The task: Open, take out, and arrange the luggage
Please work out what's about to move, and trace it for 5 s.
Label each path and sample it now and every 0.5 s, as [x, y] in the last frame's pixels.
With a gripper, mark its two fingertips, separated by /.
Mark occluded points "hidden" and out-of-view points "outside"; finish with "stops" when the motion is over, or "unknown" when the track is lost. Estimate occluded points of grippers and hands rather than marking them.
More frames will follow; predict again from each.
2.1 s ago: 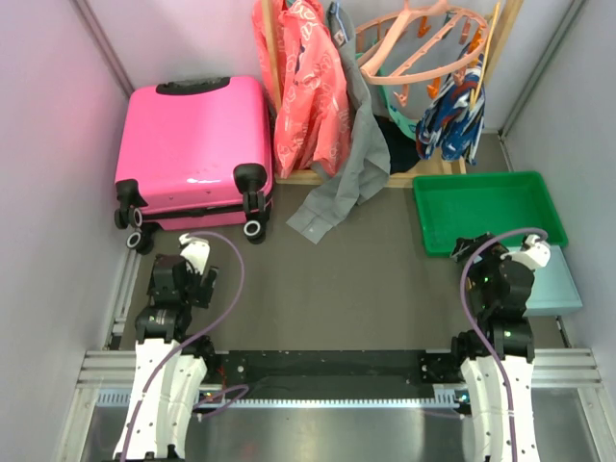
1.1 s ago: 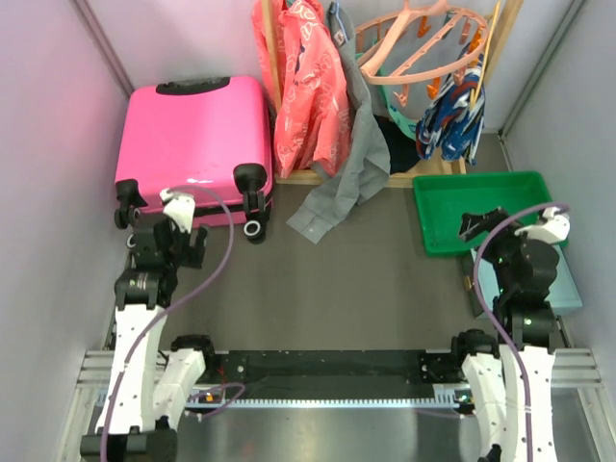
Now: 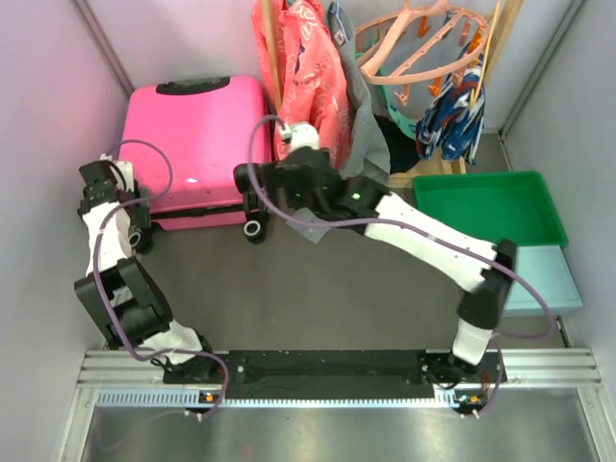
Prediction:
pink hard-shell suitcase: [195, 154] [195, 154] [197, 161] [204, 187] [220, 215] [250, 226] [251, 226] [251, 226] [260, 230] [270, 234] [279, 236]
grey shirt: [349, 144] [349, 144] [350, 144] [351, 143] [354, 138] [360, 127] [360, 126] [360, 126] [361, 123] [361, 121] [361, 118]
robot's left gripper: [106, 225]/[141, 224] [122, 211]/[141, 211] [127, 212]/[145, 213] [144, 256]/[164, 256] [150, 250]/[186, 261] [139, 230]/[178, 237] [134, 236]/[173, 240] [136, 241]/[175, 244] [136, 241]/[175, 244] [139, 205]/[171, 209] [178, 185]/[205, 190]
robot's right gripper: [271, 193]/[308, 181] [242, 197]/[274, 186] [250, 195]/[268, 188] [279, 218]/[297, 211] [317, 232]/[334, 225] [351, 221]/[367, 211] [324, 228]/[359, 206] [248, 332]/[274, 296] [255, 327]/[267, 311] [325, 324]/[333, 306] [369, 304]/[379, 285]

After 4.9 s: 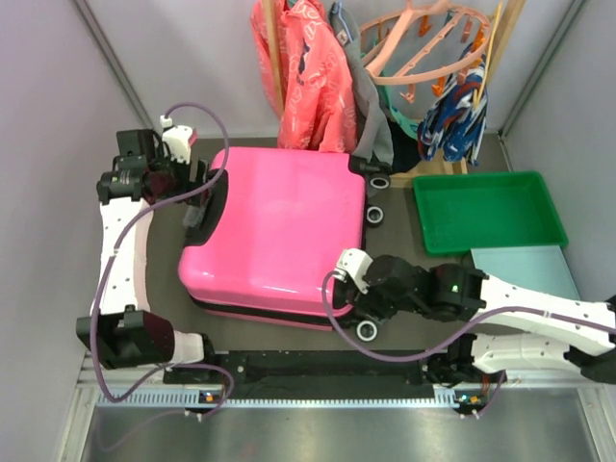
pink hard-shell suitcase: [277, 237] [283, 232] [288, 227] [287, 226] [276, 232] [265, 238] stops
coral patterned garment: [308, 83] [307, 81] [306, 80] [304, 78] [303, 76] stops
grey shirt: [362, 118] [360, 117] [358, 115] [355, 114] [351, 115] [346, 115] stops
robot's left gripper: [178, 188]/[208, 195] [183, 182]/[209, 188] [201, 182]/[223, 187] [211, 192]/[219, 194] [191, 215]/[201, 217] [164, 228]/[176, 232] [163, 236]/[181, 242] [163, 186]/[181, 192] [180, 155]/[193, 160] [192, 157]/[202, 163] [188, 161]/[200, 168]
robot's right gripper: [364, 304]/[374, 286] [370, 300]/[395, 271] [384, 266]/[419, 252] [390, 210]/[417, 209] [363, 217]/[372, 215] [329, 188]/[340, 184] [327, 187]/[359, 174] [387, 242]/[388, 242] [371, 278]/[372, 278] [383, 245]/[383, 245] [376, 233]/[378, 233]

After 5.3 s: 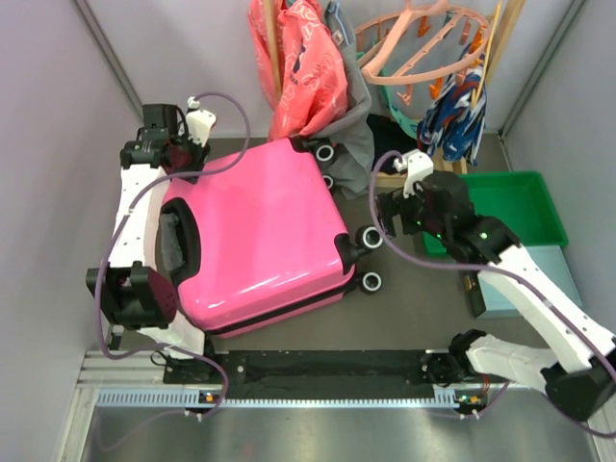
pink hard-shell suitcase: [260, 239] [260, 239] [260, 239] [268, 242] [282, 249] [293, 255] [294, 255] [296, 258] [292, 261] [282, 259] [301, 256]
coral patterned garment: [300, 73] [300, 73] [300, 73] [300, 73] [299, 74] [296, 75] [296, 75] [296, 76] [288, 75] [276, 70] [276, 70]
grey shirt: [345, 115] [345, 115] [345, 115] [345, 115] [342, 113] [339, 110] [339, 110] [337, 110] [322, 113] [300, 113] [298, 111]
round peach peg hanger: [420, 46] [420, 46] [420, 46] [420, 46] [419, 47] [418, 47] [418, 47] [417, 47] [411, 48] [402, 49] [398, 50]
robot's left gripper: [183, 167]/[199, 175] [173, 169]/[193, 179] [163, 171]/[184, 181] [161, 174]/[183, 184] [167, 173]/[188, 183] [175, 186]/[196, 195] [193, 184]/[210, 191] [210, 206]/[223, 214] [206, 214]/[218, 227] [188, 215]/[199, 231] [191, 216]/[203, 231]
robot's right gripper: [378, 219]/[412, 203] [369, 252]/[382, 217] [360, 270]/[360, 236] [361, 257]/[359, 240] [397, 240]/[394, 219] [413, 225]/[417, 197] [423, 203]/[446, 184] [430, 250]/[433, 250] [399, 236]/[403, 237] [372, 206]/[378, 206] [369, 197]/[396, 191]

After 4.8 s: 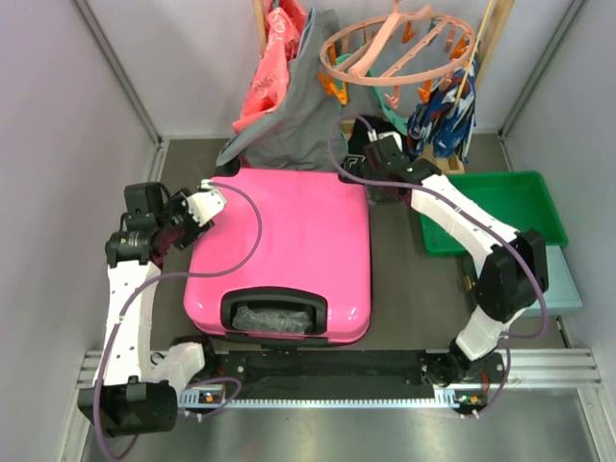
pink hard-shell suitcase: [279, 255] [327, 258] [366, 261] [367, 261] [367, 261] [357, 266] [343, 275] [338, 277] stops
coral patterned garment: [271, 67] [281, 74] [284, 83] [284, 83] [285, 79] [282, 77] [278, 77] stops
grey shirt: [294, 110] [304, 114] [315, 114] [316, 114] [316, 114] [313, 116] [308, 120] [304, 123] stops
robot's left gripper: [187, 215]/[199, 231] [231, 227]/[239, 242] [261, 232]/[268, 254] [253, 187]/[263, 211] [267, 162]/[276, 175] [275, 151]/[282, 160] [260, 172]/[267, 181] [239, 199]/[249, 212] [227, 195]/[241, 212] [219, 192]/[236, 208] [227, 190]/[243, 206]
robot's right gripper: [373, 199]/[394, 195] [366, 217]/[393, 207] [348, 274]/[370, 254] [431, 177]/[441, 178] [419, 168]/[426, 167] [414, 165]/[424, 164] [376, 167]/[385, 163] [332, 180]/[349, 170] [404, 238]/[427, 236] [362, 282]/[388, 288] [360, 309]/[385, 317]

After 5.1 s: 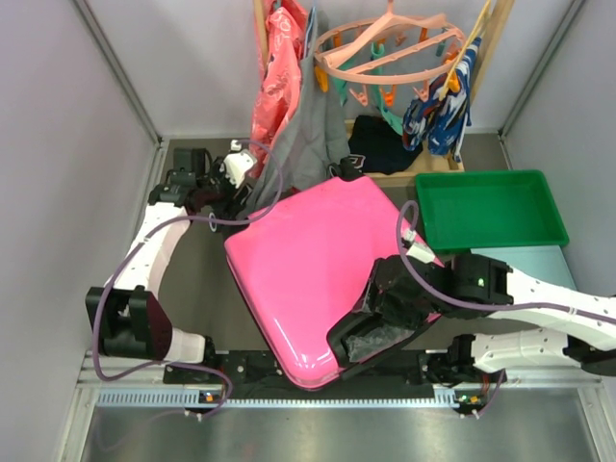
pink hard-shell suitcase: [336, 278] [326, 271] [319, 255] [319, 239] stops
coral patterned garment: [277, 81] [274, 84] [264, 87] [254, 85] [253, 87] [259, 75] [260, 71] [253, 84] [250, 93] stops
grey shirt: [302, 125] [299, 123] [288, 118] [284, 112] [284, 112] [285, 106] [285, 105] [284, 110] stops
robot's left gripper: [229, 190]/[245, 206] [231, 199]/[242, 218] [222, 221]/[233, 241] [224, 203]/[239, 221] [242, 210]/[242, 210] [216, 137]/[216, 137] [230, 152]/[251, 170] [227, 191]/[241, 222] [219, 238]/[224, 274] [220, 256]/[220, 291] [227, 269]/[226, 288]
robot's right gripper: [356, 309]/[381, 319] [359, 287]/[388, 295] [367, 249]/[395, 251] [365, 211]/[392, 213] [371, 215]/[398, 217] [373, 216]/[400, 217] [373, 220]/[403, 219] [381, 256]/[416, 247] [394, 251]/[431, 245] [401, 241]/[437, 242] [390, 231]/[411, 233]

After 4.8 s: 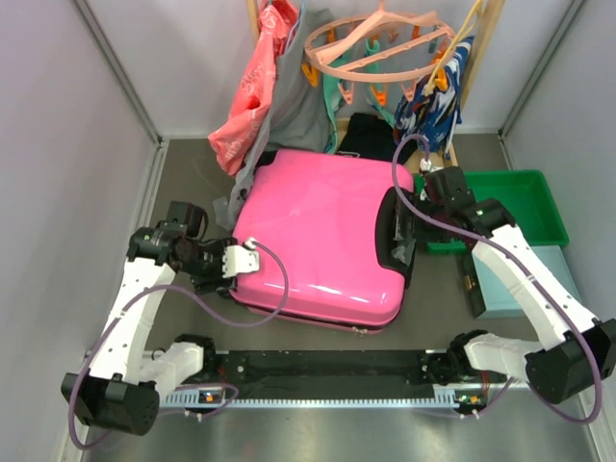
coral patterned garment: [250, 93] [250, 86] [254, 84] stops
robot's left gripper: [226, 266]/[225, 289] [223, 275]/[227, 296] [227, 275]/[237, 296] [229, 274]/[238, 296] stops
robot's right gripper: [393, 235]/[420, 237] [385, 229]/[412, 228] [390, 269]/[415, 263] [387, 315]/[400, 312] [376, 312]/[388, 310] [379, 305]/[388, 304] [382, 302]/[387, 302] [382, 303]/[388, 302] [385, 302]/[393, 303] [391, 303]/[396, 303] [396, 302]/[402, 302]

